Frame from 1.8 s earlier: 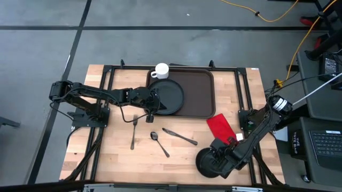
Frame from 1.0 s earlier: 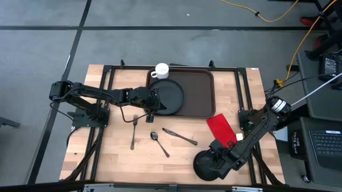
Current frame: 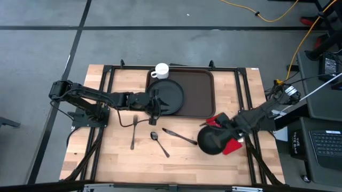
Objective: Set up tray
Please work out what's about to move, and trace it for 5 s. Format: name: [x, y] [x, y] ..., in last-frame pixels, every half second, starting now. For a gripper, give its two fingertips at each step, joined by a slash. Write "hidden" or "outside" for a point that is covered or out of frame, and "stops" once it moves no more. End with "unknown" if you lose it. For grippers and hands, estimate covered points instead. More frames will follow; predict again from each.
black bowl: [212, 140] [201, 126] [196, 121] [194, 120] [193, 119] [192, 120] [188, 119] [182, 115] [172, 101] [164, 91] [163, 89]
robot's left gripper: [169, 106]/[169, 110] [169, 120]/[167, 124] [177, 124]/[175, 128] [183, 128]/[180, 132] [184, 123]/[182, 127] [183, 124]/[181, 126] [179, 127]/[178, 127] [175, 126]/[175, 127] [166, 112]/[166, 112] [161, 103]/[161, 103] [161, 98]/[161, 98]
robot's right gripper: [222, 132]/[223, 132] [210, 119]/[210, 119] [204, 113]/[204, 113] [202, 112]/[202, 111] [201, 112]/[201, 111] [199, 111]/[199, 111] [197, 113]/[199, 110] [193, 105]/[195, 102] [190, 104]/[190, 104] [186, 108]/[186, 108] [186, 107]/[186, 107]

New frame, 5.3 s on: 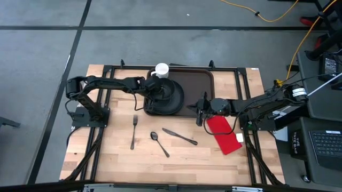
robot's left gripper: [162, 99]/[162, 100] [162, 99]/[162, 100] [163, 98]/[162, 100] [168, 94]/[168, 97] [168, 105]/[168, 105] [172, 120]/[172, 121] stops
robot's right gripper: [186, 107]/[187, 107] [187, 106]/[187, 106] [187, 107]/[187, 106] [187, 106]/[187, 106] [187, 107]/[187, 107] [195, 118]/[195, 118] [209, 135]/[209, 135] [226, 155]/[226, 155] [230, 162]/[230, 161] [226, 160]/[228, 157] [222, 161]/[227, 153]

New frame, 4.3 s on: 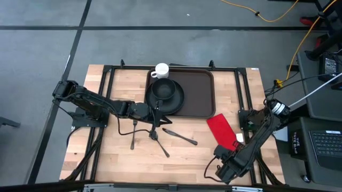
robot's right gripper: [227, 159]/[228, 159] [222, 161]/[227, 154] [222, 160]/[227, 153] [224, 159]/[228, 153] [224, 158]/[229, 151] [225, 155]/[229, 149] [224, 153]/[228, 147] [225, 152]/[229, 147] [225, 152]/[226, 150] [226, 152]/[226, 151] [227, 153]/[228, 153]

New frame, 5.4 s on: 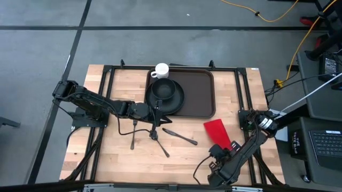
red napkin: [220, 137] [207, 137] [205, 132] [203, 122] [203, 107] [204, 90] [204, 74] [205, 67] [206, 71] stops
robot's left gripper: [172, 122]/[172, 122] [172, 122]/[172, 122] [172, 122]/[172, 122] [172, 122]/[172, 122] [172, 122]/[172, 122] [172, 101]/[172, 102] [170, 86]/[170, 86] [170, 87]/[170, 87] [170, 92]/[170, 92] stops
robot's right gripper: [225, 151]/[225, 151] [219, 145]/[220, 144] [215, 132]/[215, 132] [209, 119]/[209, 119] [210, 101]/[211, 101] [215, 80]/[216, 80] [216, 65]/[216, 64] [209, 61]/[209, 61] [208, 69]/[208, 68] [206, 77]/[207, 77] [212, 66]/[212, 66]

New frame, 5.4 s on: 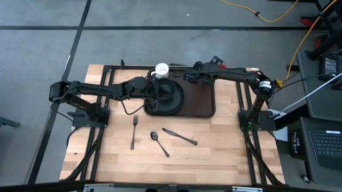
red napkin: [209, 72] [205, 77] [203, 82] [200, 86] [199, 87] [197, 89] [196, 89] stops
robot's left gripper: [170, 93]/[170, 93] [169, 94]/[170, 94] [169, 95]/[169, 95] [169, 95]/[169, 95] [169, 95]/[169, 95] [168, 95]/[168, 95] [167, 95]/[167, 95] [165, 95]/[165, 95] [165, 95]/[165, 95] [159, 99]/[159, 100] [147, 100]/[147, 100]
robot's right gripper: [211, 68]/[211, 68] [204, 75]/[205, 75] [202, 81]/[202, 81] [199, 90]/[199, 89] [196, 93]/[198, 91] [194, 101]/[196, 98] [195, 100]/[197, 97] [195, 93]/[195, 92] [192, 101]/[192, 100] [189, 102]/[189, 101] [190, 103]/[190, 103]

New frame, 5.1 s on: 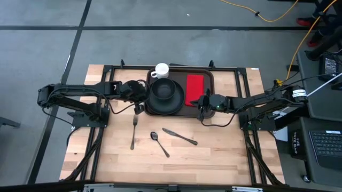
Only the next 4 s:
robot's left gripper: [147, 99]/[147, 99] [147, 100]/[147, 101] [138, 101]/[140, 107] [136, 105]/[138, 109] [134, 109]/[135, 114] [134, 111]/[134, 116] [135, 113]/[134, 118] [135, 115]/[135, 119] [136, 116]/[135, 121]

